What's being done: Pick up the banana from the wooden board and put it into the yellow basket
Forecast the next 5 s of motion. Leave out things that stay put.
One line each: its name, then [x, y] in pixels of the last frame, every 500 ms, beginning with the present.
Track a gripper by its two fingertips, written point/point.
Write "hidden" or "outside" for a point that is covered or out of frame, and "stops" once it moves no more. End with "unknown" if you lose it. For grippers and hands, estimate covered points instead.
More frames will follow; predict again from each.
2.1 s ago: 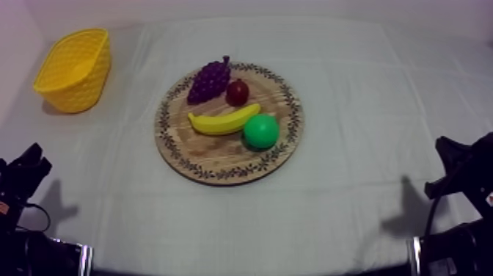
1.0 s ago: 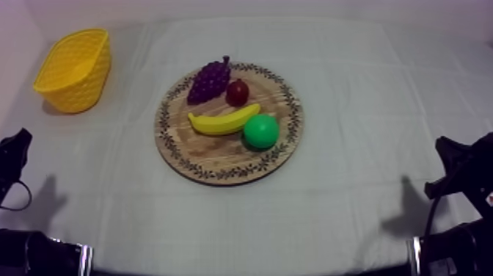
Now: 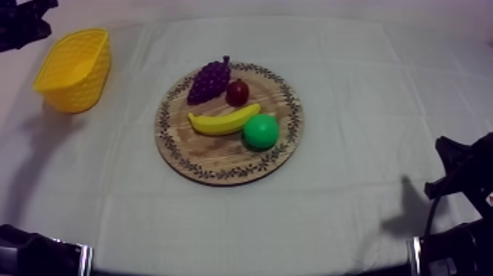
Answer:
robot's left gripper: [48, 33]/[48, 33] [103, 38]/[103, 38] [168, 61]/[168, 61] [203, 101]/[203, 101] [218, 104]/[218, 104] [204, 100]/[207, 114] [200, 93]/[207, 126] [215, 108]/[222, 140] [223, 107]/[233, 135] [222, 111]/[231, 131] [223, 118]/[229, 131]

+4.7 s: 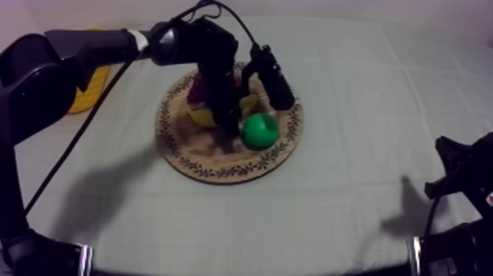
yellow banana: [222, 114] [221, 114] [217, 85] [192, 53] [133, 31] [69, 33] [48, 39] [69, 56] [69, 74] stops
robot's left gripper: [222, 115]/[229, 130] [224, 117]/[230, 130] [220, 86]/[228, 101] [201, 51]/[210, 67] [139, 30]/[150, 42] [64, 34]/[76, 39] [51, 38]/[62, 42] [51, 39]/[72, 42] [54, 47]/[78, 50] [55, 47]/[75, 49] [56, 40]/[64, 40]

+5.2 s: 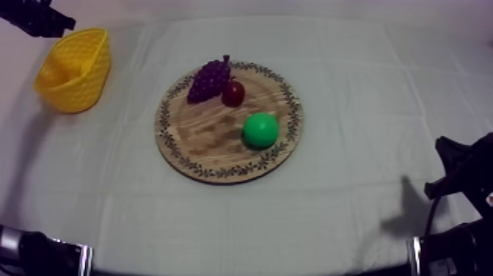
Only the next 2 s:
robot's left gripper: [58, 35]/[62, 35] [56, 32]/[58, 31] [41, 72]/[43, 71] [46, 120]/[46, 120] [50, 151]/[50, 151]

